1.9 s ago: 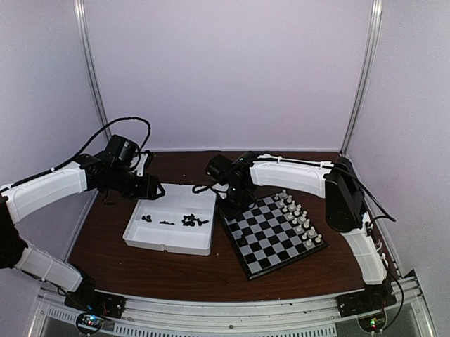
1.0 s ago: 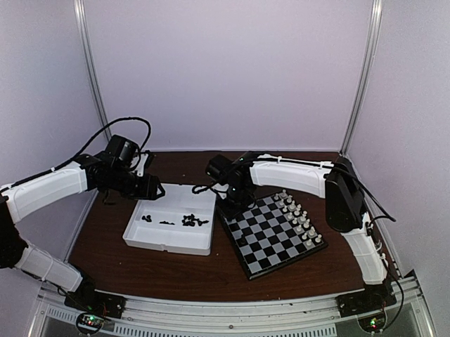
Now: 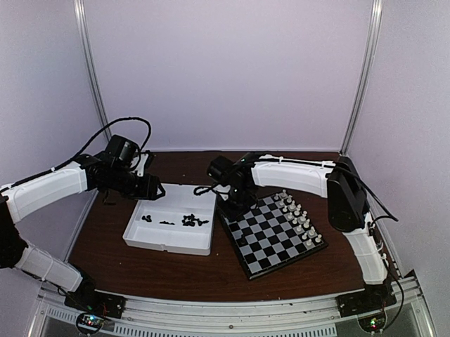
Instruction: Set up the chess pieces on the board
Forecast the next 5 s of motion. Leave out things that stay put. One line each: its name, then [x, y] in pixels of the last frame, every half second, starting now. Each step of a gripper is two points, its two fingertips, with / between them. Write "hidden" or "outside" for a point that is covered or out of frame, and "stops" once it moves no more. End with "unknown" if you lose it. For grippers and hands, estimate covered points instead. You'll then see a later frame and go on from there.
black chess pawn: [186, 218] [186, 218] [186, 218] [186, 218] [186, 218] [184, 217] [182, 215] [187, 212] [194, 213] stops
left gripper: [165, 194]/[165, 191] [169, 201]/[171, 197] [175, 215]/[179, 211] [181, 217]/[185, 213] [184, 218]/[188, 215] [183, 217]/[186, 214] [181, 216]/[184, 213] [185, 214]/[187, 211] [191, 216]/[193, 212] stops
right gripper: [228, 216]/[235, 219] [227, 206]/[234, 209] [233, 194]/[240, 199] [231, 194]/[238, 199] [231, 192]/[238, 197] [227, 191]/[233, 197] [223, 191]/[229, 196] [209, 192]/[213, 197] [199, 203]/[204, 207] [195, 206]/[200, 211] [195, 206]/[200, 211]

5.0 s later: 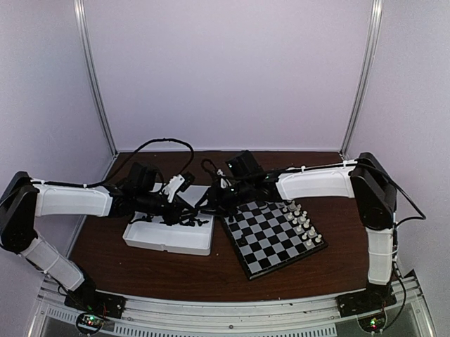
black chess pawn: [196, 211] [206, 207] [221, 200] [236, 193] [242, 212] [246, 224] stops
left gripper: [194, 214]/[195, 211] [193, 214]/[195, 210] [191, 214]/[194, 210] [189, 214]/[192, 210] [186, 216]/[189, 212] [184, 219]/[188, 215] [184, 221]/[188, 217] [185, 221]/[188, 217] [187, 219]/[191, 216] [190, 219]/[194, 216] [190, 213]/[195, 210]
right gripper: [195, 206]/[200, 211] [205, 204]/[208, 206] [221, 196]/[223, 199] [236, 189]/[239, 192] [241, 209]/[245, 212] [243, 223]/[248, 225] [241, 224]/[246, 226] [241, 224]/[247, 227] [241, 216]/[248, 220] [243, 213]/[250, 218] [245, 213]/[253, 217]

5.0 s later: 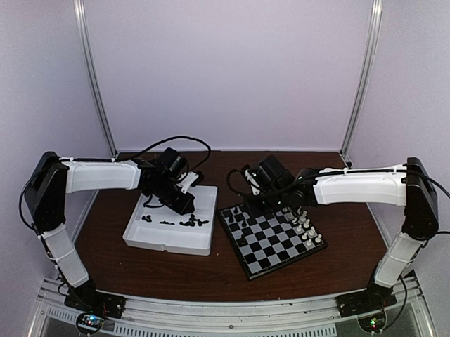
black chess rook: [192, 218] [192, 218] [192, 218] [192, 218] [192, 219] [193, 217] [198, 211] stops
black chess pawn: [199, 223] [199, 223] [199, 223] [199, 223] hidden hidden hidden hidden hidden [186, 216] [186, 216]
left gripper: [191, 213]/[195, 209] [190, 222]/[194, 219] [194, 223]/[198, 219] [194, 224]/[198, 220] [192, 223]/[196, 219] [191, 220]/[195, 217] [197, 214]/[199, 211] [199, 217]/[201, 213] [200, 216]/[201, 212] [200, 213]/[201, 210] [199, 212]/[200, 207]
right gripper: [245, 213]/[252, 218] [247, 210]/[254, 215] [250, 209]/[257, 214] [251, 210]/[258, 215] [250, 210]/[257, 215] [241, 210]/[248, 215] [214, 205]/[220, 212] [201, 207]/[207, 213] [197, 206]/[202, 212] [198, 206]/[202, 210] [201, 206]/[203, 209]

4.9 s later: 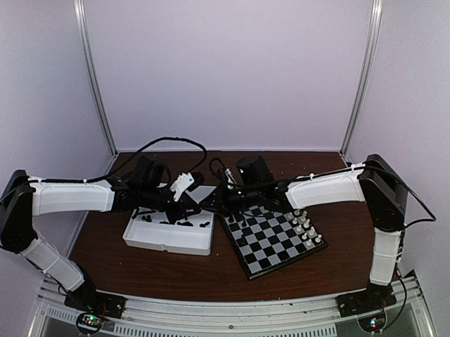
black chess rook: [200, 210] [207, 211] [224, 193] [226, 200] [227, 206] [226, 210] stops
left gripper: [199, 212]/[200, 209] [200, 211]/[197, 202] [198, 208]/[193, 199] [197, 207]/[192, 198] [196, 207]/[191, 198] [195, 208]/[189, 200] [194, 209]/[189, 201] [194, 210]/[189, 203] [191, 211]/[187, 206] [182, 211]/[186, 204] [176, 211]/[186, 207]
right gripper: [199, 206]/[201, 209] [209, 206]/[211, 210] [223, 188]/[226, 191] [224, 196]/[228, 198] [225, 203]/[229, 205] [224, 208]/[229, 210] [224, 211]/[229, 213] [223, 211]/[230, 214] [224, 196]/[231, 200] [234, 191]/[241, 196] [238, 192]/[245, 197]

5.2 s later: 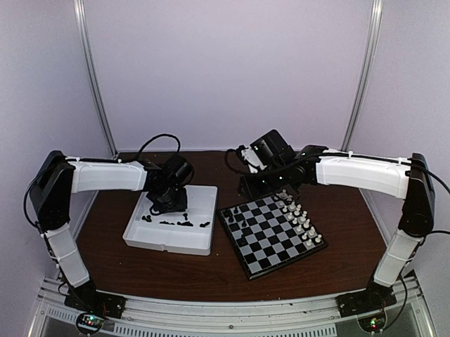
black chess pawn: [186, 216] [186, 216] [186, 216] [186, 216] [187, 215] [191, 212] [196, 208] [198, 204] stops
left gripper: [174, 211]/[186, 209] [180, 216]/[191, 214] [184, 217]/[194, 215] [186, 217]/[194, 215] [185, 216]/[191, 215] [190, 213]/[194, 210] [196, 208]/[199, 204] [197, 205]/[200, 200] [197, 205]/[200, 201] [196, 205]/[199, 200] [189, 200]/[196, 192]
right gripper: [238, 192]/[245, 198] [238, 192]/[245, 198] [238, 192]/[245, 198] [238, 192]/[245, 198] [238, 192]/[245, 198] [226, 196]/[232, 202] [210, 202]/[216, 210] [200, 205]/[207, 213] [196, 203]/[201, 208] stops

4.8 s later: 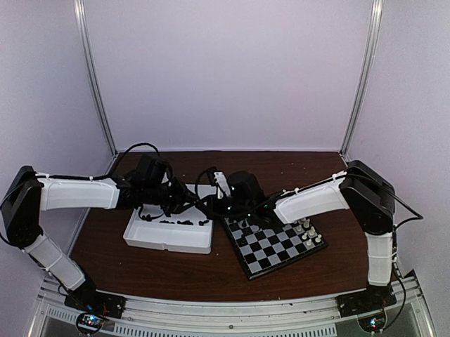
black chess pawn: [197, 202] [209, 207] [248, 223] [265, 242] [273, 252] [272, 253] [272, 253] [272, 253] [272, 253] [272, 253] [258, 240]
left gripper: [194, 205]/[198, 198] [181, 190]/[190, 180] [178, 181]/[184, 175] [178, 181]/[182, 176] [177, 181]/[181, 176] [177, 181]/[181, 176] [178, 181]/[181, 176] [179, 181]/[182, 177] stops
right gripper: [195, 202]/[198, 206] [209, 207]/[211, 211] [246, 221]/[250, 224] [263, 240]/[267, 242] [270, 251]/[275, 252] [270, 250]/[276, 252] [271, 247]/[279, 250] [269, 252]/[278, 256] [270, 252]/[276, 256] [270, 253]/[275, 256] [256, 238]/[260, 241]

